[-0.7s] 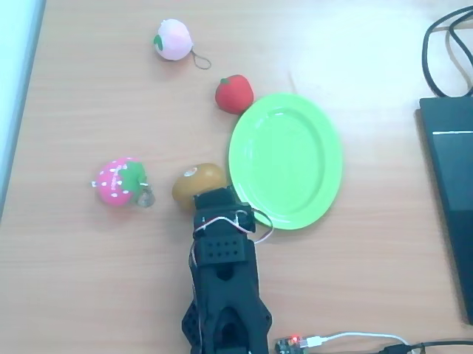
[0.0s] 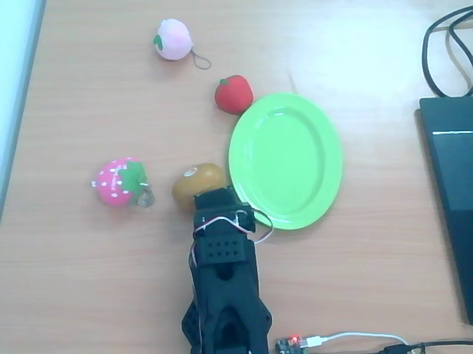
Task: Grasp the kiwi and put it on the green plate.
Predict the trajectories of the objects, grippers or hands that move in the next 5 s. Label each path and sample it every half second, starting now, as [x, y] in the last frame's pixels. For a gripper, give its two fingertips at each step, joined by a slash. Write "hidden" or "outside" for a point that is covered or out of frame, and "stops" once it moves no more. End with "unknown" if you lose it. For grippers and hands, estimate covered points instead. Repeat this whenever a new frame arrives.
brown kiwi: [200, 187] [200, 187] [200, 187] [200, 187] [200, 188] [200, 189] [203, 194] [208, 175] hidden hidden [281, 156]
gripper: [221, 222]/[221, 221] [221, 235]/[219, 234] [222, 215]/[222, 215] [222, 200]/[206, 169] [221, 206]/[199, 159] [223, 212]/[203, 169] [222, 215]/[206, 185] [222, 200]/[208, 170] [253, 154]/[245, 120] [281, 174]/[283, 141] [284, 175]/[290, 145]

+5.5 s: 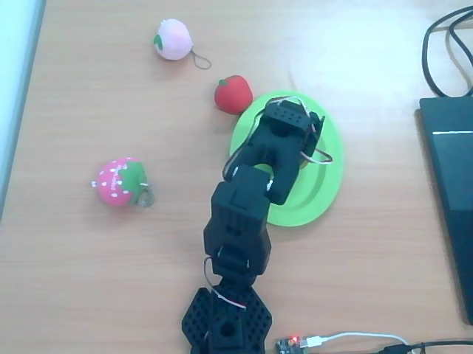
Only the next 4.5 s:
brown kiwi: [283, 150] [278, 150] [276, 149] [275, 148] [273, 156] [271, 166] stops
gripper: [285, 174]/[291, 143] [277, 172]/[284, 136] [274, 165]/[282, 123] [259, 132]/[261, 107] [224, 150]/[224, 150] [220, 189]/[220, 189] [222, 215]/[222, 215] [223, 221]/[223, 221] stops

